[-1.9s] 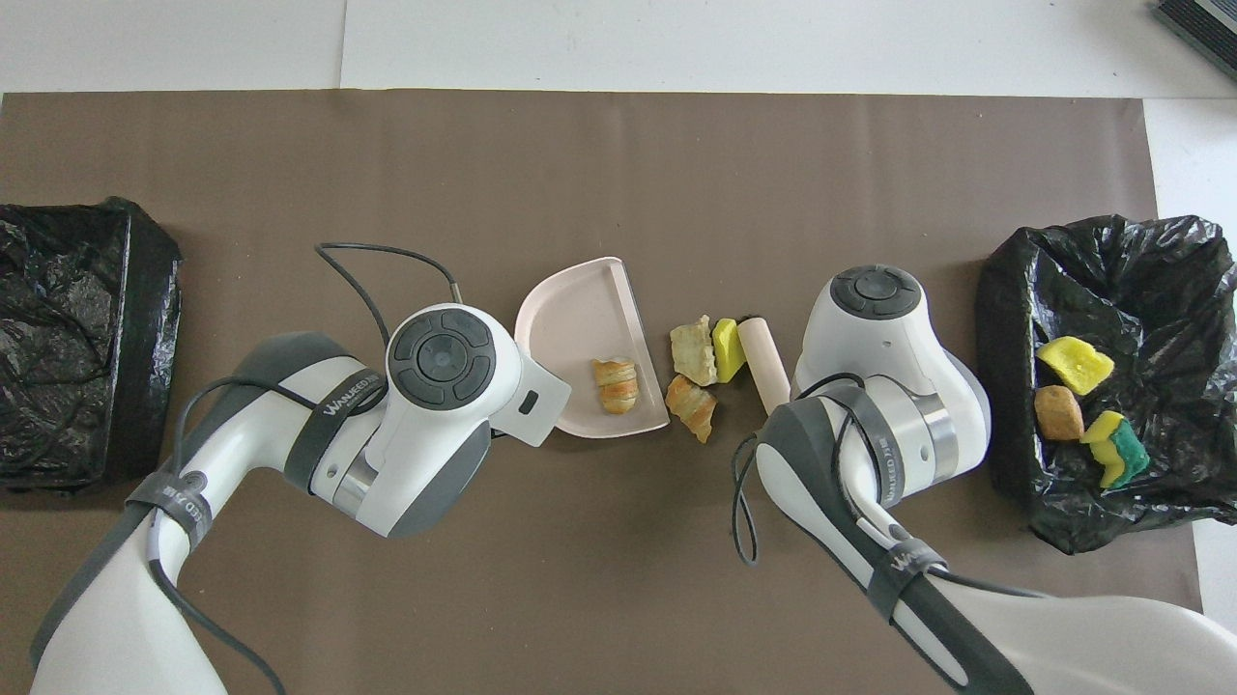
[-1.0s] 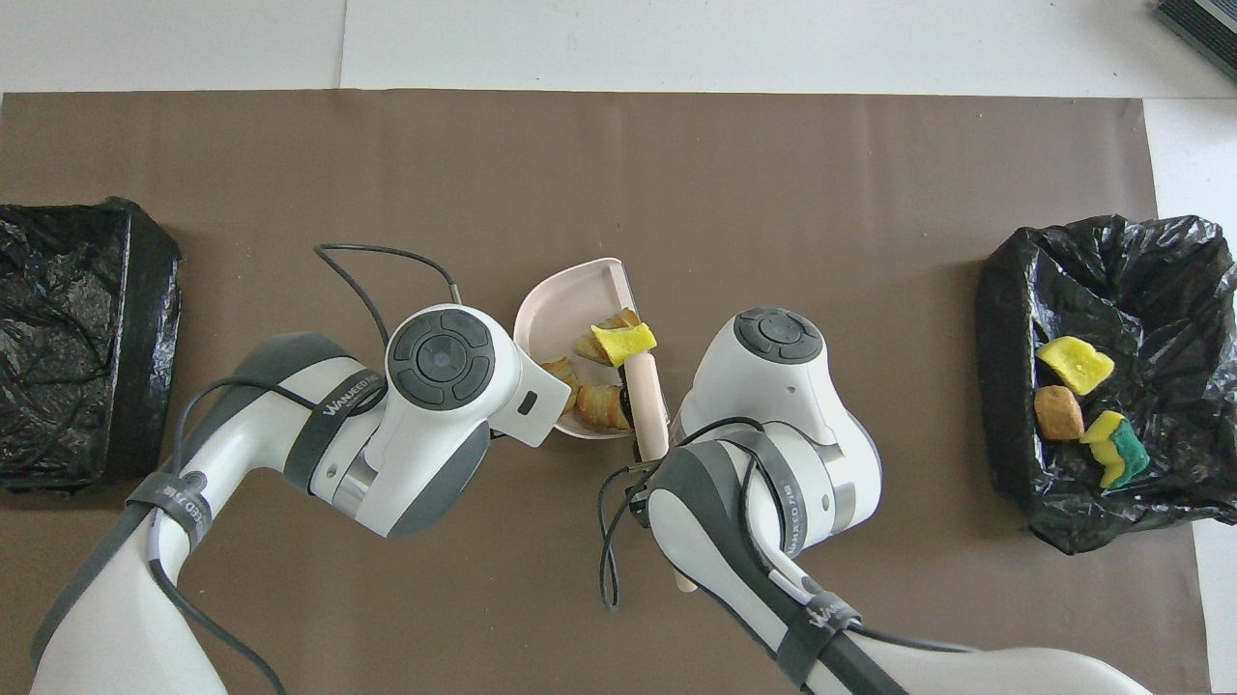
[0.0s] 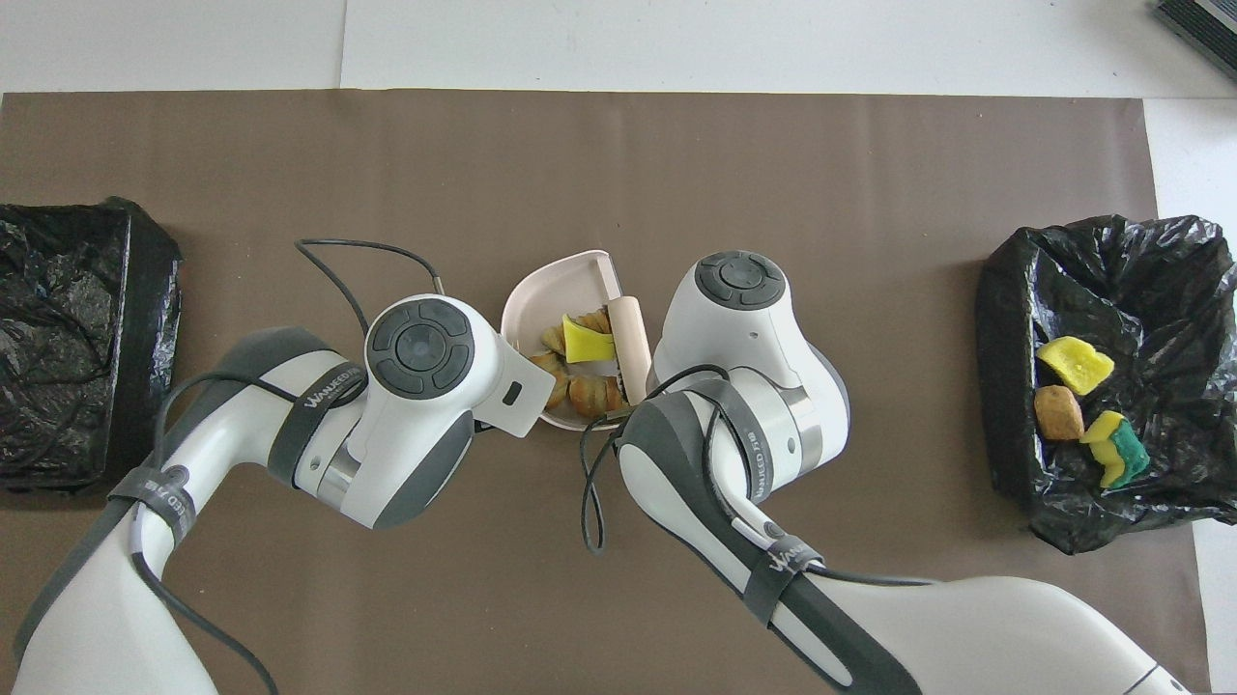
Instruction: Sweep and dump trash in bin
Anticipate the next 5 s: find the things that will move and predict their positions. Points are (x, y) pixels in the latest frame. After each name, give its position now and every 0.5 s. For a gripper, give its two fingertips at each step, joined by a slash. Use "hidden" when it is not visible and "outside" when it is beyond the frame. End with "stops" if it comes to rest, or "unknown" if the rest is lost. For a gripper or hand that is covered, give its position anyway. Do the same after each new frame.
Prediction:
beige dustpan: (559, 347) (539, 335) (454, 312) (314, 299) (182, 291) hidden hidden hidden hidden hidden hidden
beige hand brush: (642, 404) (647, 420) (659, 467) (650, 539) (647, 564) stops
yellow sponge piece: (588, 342) (569, 331) (488, 314) (343, 309) (215, 302) hidden hidden hidden hidden (17, 390) hidden
striped croissant piece: (547, 378) (526, 365) (437, 343) (294, 333) (172, 331) hidden hidden hidden hidden (8, 353) hidden
pale bread piece: (576, 332) (554, 322) (473, 301) (336, 291) (212, 282) hidden hidden hidden hidden hidden hidden
golden bread piece: (593, 394) (574, 383) (492, 367) (351, 362) (234, 357) (28, 373) hidden hidden hidden (2, 440) hidden
robot's left gripper: (482, 381)/(475, 357) (474, 374)/(467, 350) (378, 330)/(372, 304) (197, 322)/(194, 294) outside outside outside outside outside outside outside
robot's right gripper: (645, 474)/(627, 477) (680, 476)/(660, 479) (663, 570)/(642, 569) (661, 630)/(641, 629) (660, 633)/(640, 632) (668, 628)/(634, 628) (718, 546)/(641, 544) (791, 436)/(707, 430) (932, 385)/(831, 375) (1127, 394)/(1016, 364) outside/(1185, 391)

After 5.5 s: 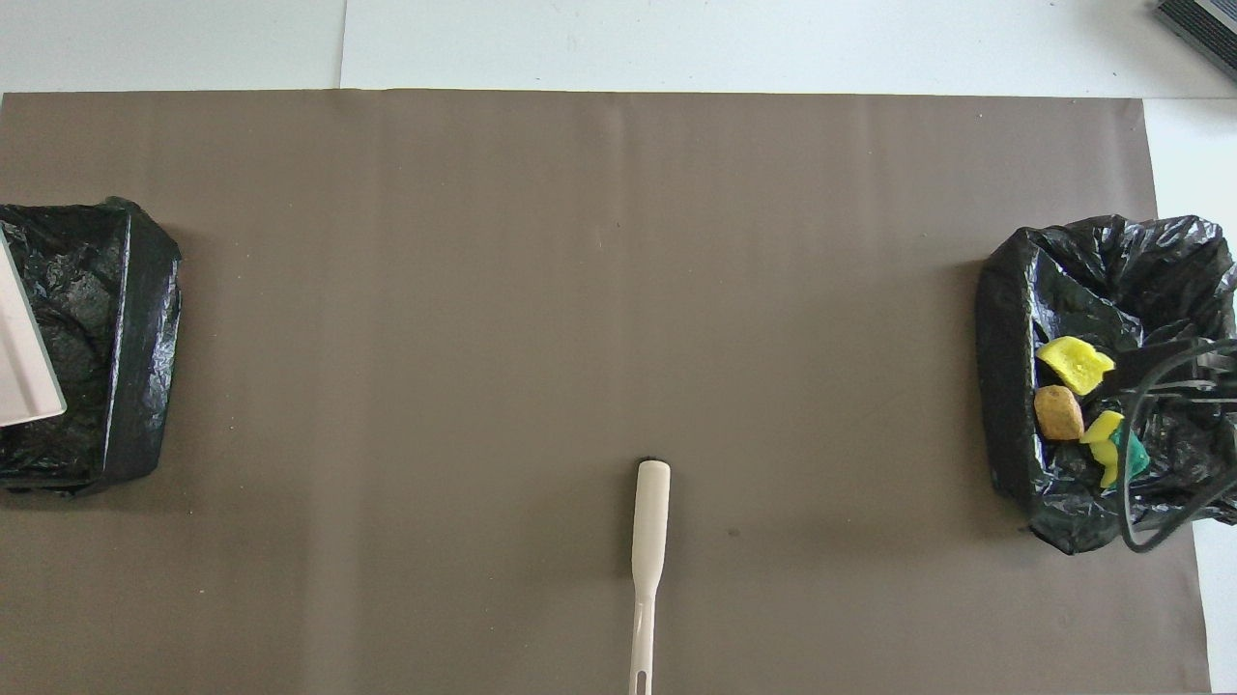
beige dustpan: hidden (120, 284) (310, 263) (437, 254) (594, 263) (635, 272) stops
robot's left gripper: outside (22, 346)/(2, 318) (296, 338)/(270, 320) (505, 338)/(478, 330) (626, 334)/(601, 332) (646, 325)/(622, 326) (658, 304)/(589, 307) (532, 266)/(450, 258) (298, 266)/(195, 245) (124, 294)/(4, 272) (118, 310)/outside
robot's right gripper: (1228, 390)/(1115, 378) (1219, 358)/(1109, 349) stops

